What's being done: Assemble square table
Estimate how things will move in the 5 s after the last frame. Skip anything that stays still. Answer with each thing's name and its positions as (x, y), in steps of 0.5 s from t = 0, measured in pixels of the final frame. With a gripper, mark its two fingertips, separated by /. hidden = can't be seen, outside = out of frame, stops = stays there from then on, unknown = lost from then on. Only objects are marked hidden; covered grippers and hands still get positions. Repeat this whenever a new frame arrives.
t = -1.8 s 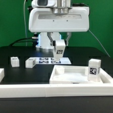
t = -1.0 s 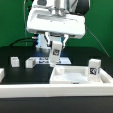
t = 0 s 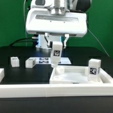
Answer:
white table leg: (56, 54) (51, 56) (56, 56) (58, 56) (58, 58) (56, 61) (57, 62) (58, 63) (59, 64) stops
gripper: (52, 47)/(61, 48) (46, 49)/(55, 49) (50, 49)/(60, 49) (53, 50)/(63, 49) (53, 51)/(63, 51) (51, 54)/(60, 54) (51, 54)/(61, 54) (53, 56)/(63, 57) (54, 57)/(63, 57) stops

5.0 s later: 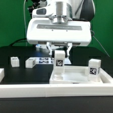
white table leg: (59, 64) (59, 64) (60, 64) (60, 65) (60, 66) (60, 67) stops
gripper: (54, 57)/(64, 57) (54, 57)/(63, 57) (55, 57)/(64, 57) (55, 58)/(64, 58) (55, 60)/(64, 61) (51, 62)/(68, 62) (49, 62)/(70, 63) (49, 58)/(70, 59) (51, 61)/(72, 60) (52, 63)/(73, 60) (45, 63)/(65, 60)

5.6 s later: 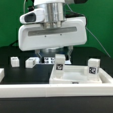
white table leg: (59, 67) (57, 67) (56, 66) (57, 66) (60, 67) (62, 67) (63, 67) (64, 67) (65, 68) stops
white square tabletop: (75, 75) (74, 75) (74, 75) (76, 75) (79, 75) (81, 76) stops
white table leg: (94, 70) (92, 70) (93, 70) (95, 70) (99, 70) (100, 70) stops
gripper: (44, 63)/(65, 60) (50, 62)/(59, 61) (50, 62)/(60, 62) (52, 62)/(61, 62) (57, 62)/(63, 63) (60, 62)/(63, 63) (64, 62)/(63, 64) (66, 62)/(64, 64) (64, 61)/(67, 64) (61, 62)/(72, 63) (58, 62)/(76, 62)

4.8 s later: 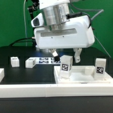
white table leg: (66, 68) (66, 68) (65, 68) (64, 68) (64, 68) (64, 69) (64, 69) (65, 69) stops
gripper: (59, 62)/(74, 62) (58, 63)/(78, 62) (59, 63)/(73, 62) (61, 62)/(70, 62) (61, 63)/(68, 63) (63, 62)/(68, 63) (64, 63)/(66, 64) (67, 62)/(67, 65) (64, 61)/(70, 65) (60, 63)/(74, 65) (56, 64)/(77, 64)

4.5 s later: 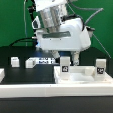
gripper: (60, 63)/(74, 65) (56, 64)/(77, 64) (54, 66)/(75, 63) (59, 65)/(69, 64) (59, 65)/(69, 64) (60, 64)/(67, 65) (62, 64)/(66, 66) (63, 64)/(66, 67) (60, 64)/(69, 68) (58, 65)/(73, 67) (56, 66)/(76, 66)

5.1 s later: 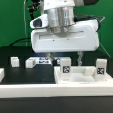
gripper: (56, 66)/(76, 65) (55, 66)/(76, 64) (56, 66)/(73, 64) (60, 66)/(69, 65) (60, 65)/(69, 66) (63, 65)/(69, 67) (67, 65)/(69, 67) (67, 65)/(71, 68) (63, 64)/(77, 67) (60, 64)/(79, 66) (56, 66)/(77, 64)

